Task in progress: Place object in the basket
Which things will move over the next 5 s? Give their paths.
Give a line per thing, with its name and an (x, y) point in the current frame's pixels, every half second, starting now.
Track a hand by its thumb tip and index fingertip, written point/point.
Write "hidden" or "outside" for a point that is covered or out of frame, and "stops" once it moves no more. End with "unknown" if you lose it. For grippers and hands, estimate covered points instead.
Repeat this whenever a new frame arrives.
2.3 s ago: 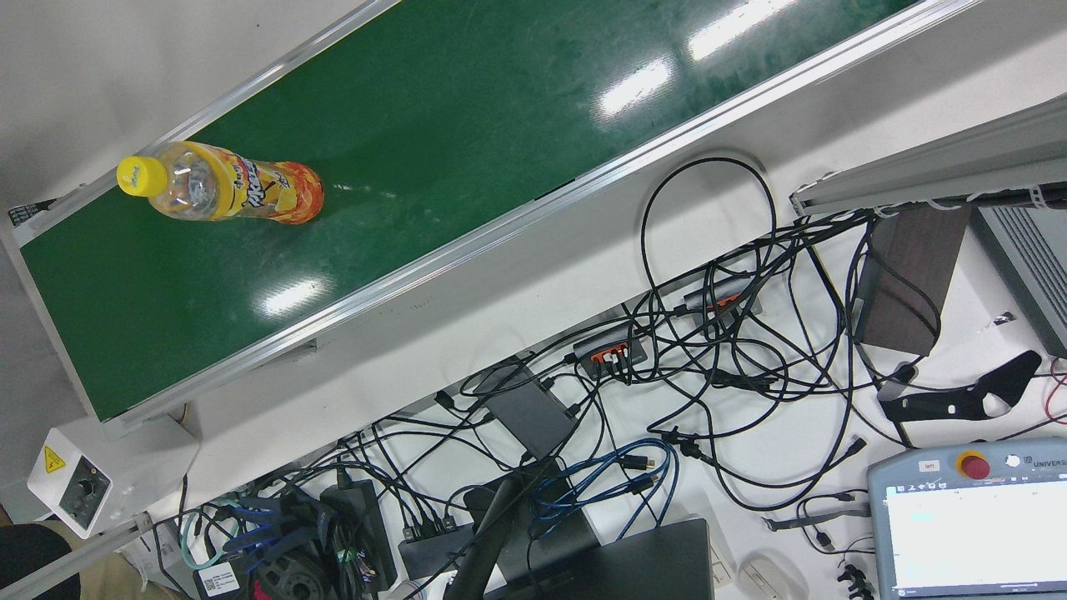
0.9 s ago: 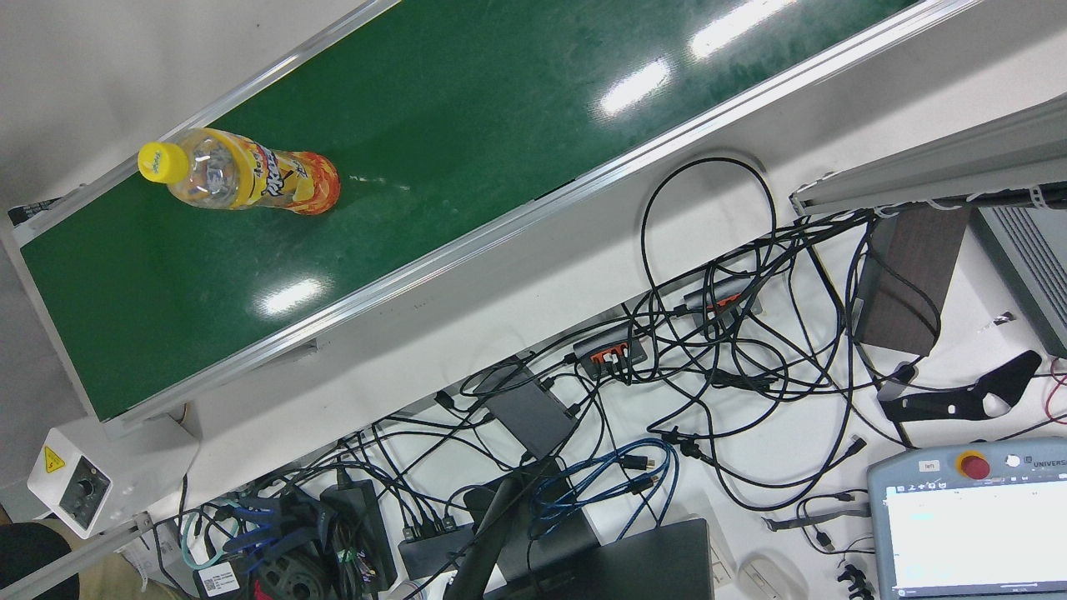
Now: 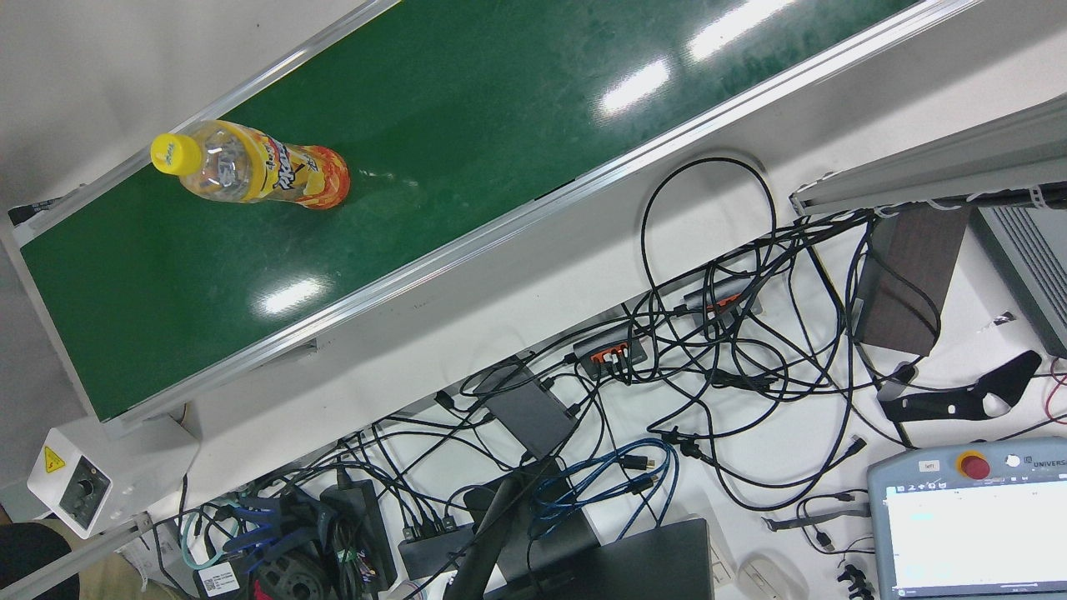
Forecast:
yellow-capped drink bottle: (255, 167) (262, 163) (268, 159) (275, 155) (281, 150) (289, 146) (296, 141) (303, 136) (311, 132) (318, 127) (325, 122)

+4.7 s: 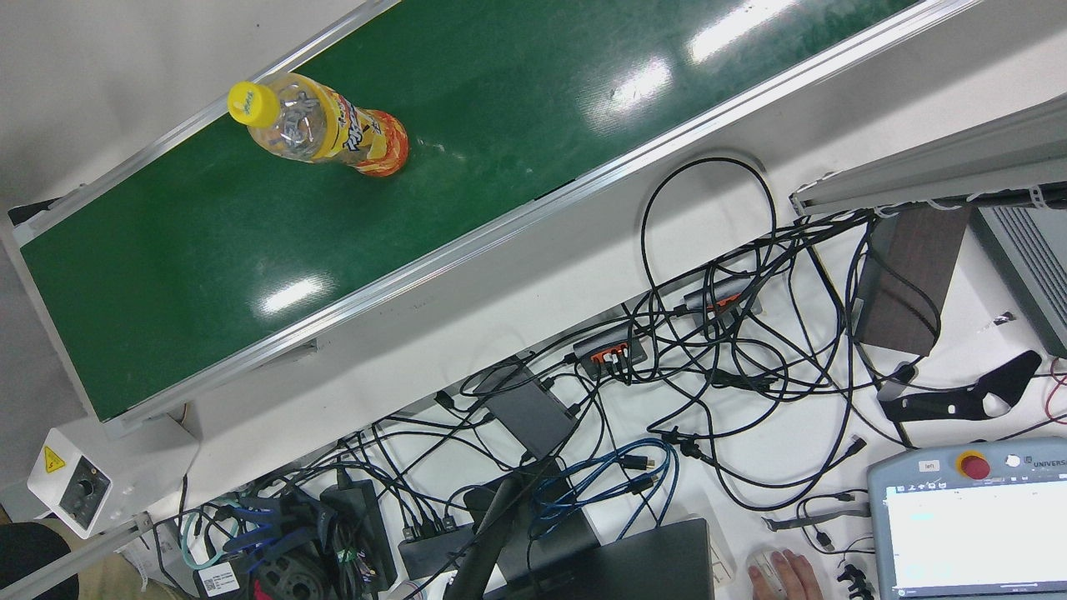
yellow-capped drink bottle: (320, 125) (327, 120) (335, 116) (342, 111) (350, 107) (356, 103) (364, 99) (372, 94) (380, 88) (388, 83) (395, 79)
human hand: (745, 598)/(754, 568) (749, 598)/(757, 566) (753, 598)/(760, 564) (758, 598)/(764, 561) (761, 592)/(768, 557) (755, 583)/(763, 559) stops

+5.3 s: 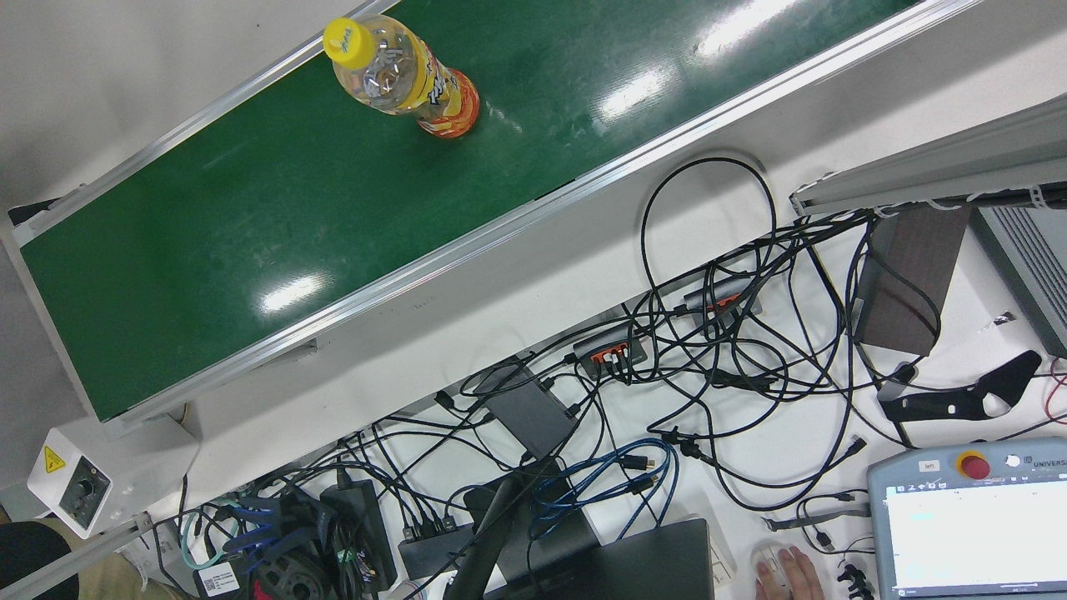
yellow-capped drink bottle: (400, 77) (408, 72) (416, 68) (424, 63) (432, 59) (440, 54) (448, 50) (456, 45) (464, 40) (473, 34) (481, 29)

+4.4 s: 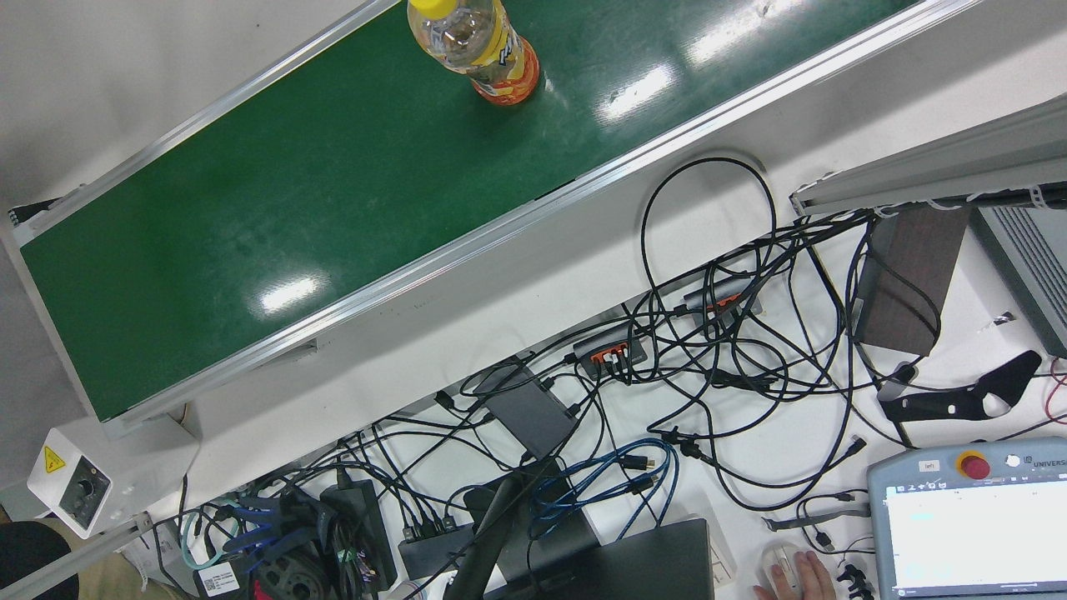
yellow-capped drink bottle: (472, 35) (480, 30) (488, 25) (497, 20) (506, 15) (515, 10) (523, 6) (532, 1) (541, 0) (549, 0) (558, 0)

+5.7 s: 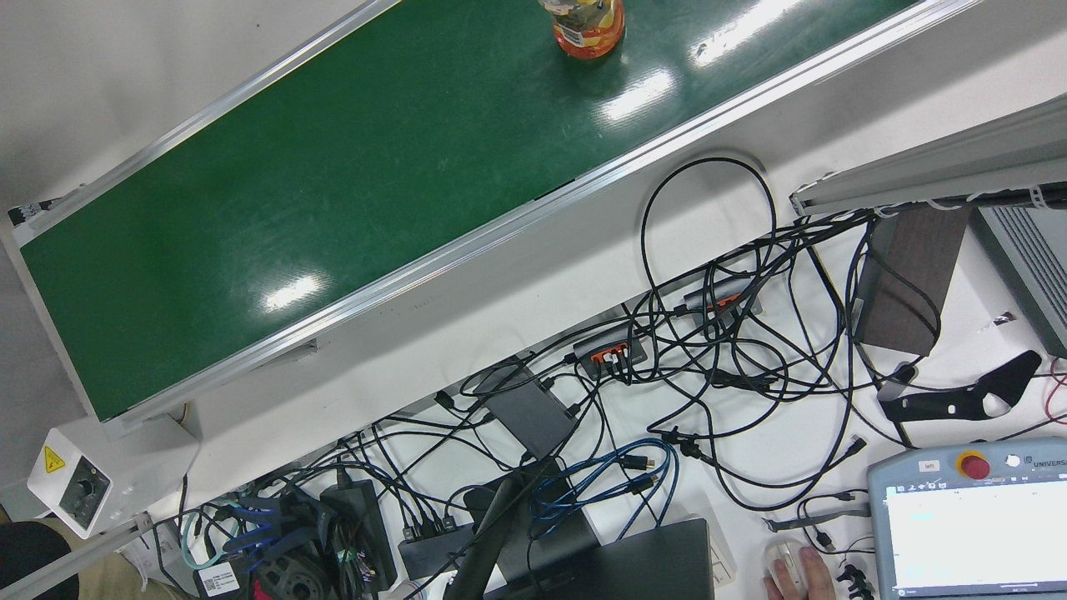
yellow-capped drink bottle: (570, 0) (579, 0) (588, 0) (597, 0) (605, 0) (615, 0) (624, 0) (633, 0) (642, 0) (651, 0) (660, 0)

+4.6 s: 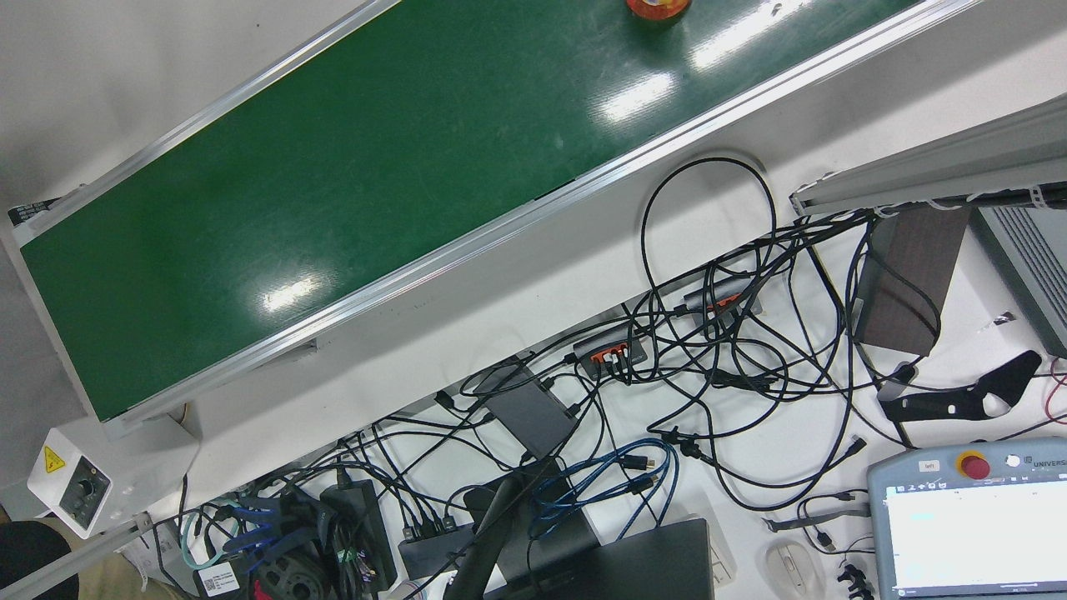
yellow-capped drink bottle: (652, 0) (661, 0) (670, 0) (679, 0) hidden hidden hidden hidden hidden hidden hidden

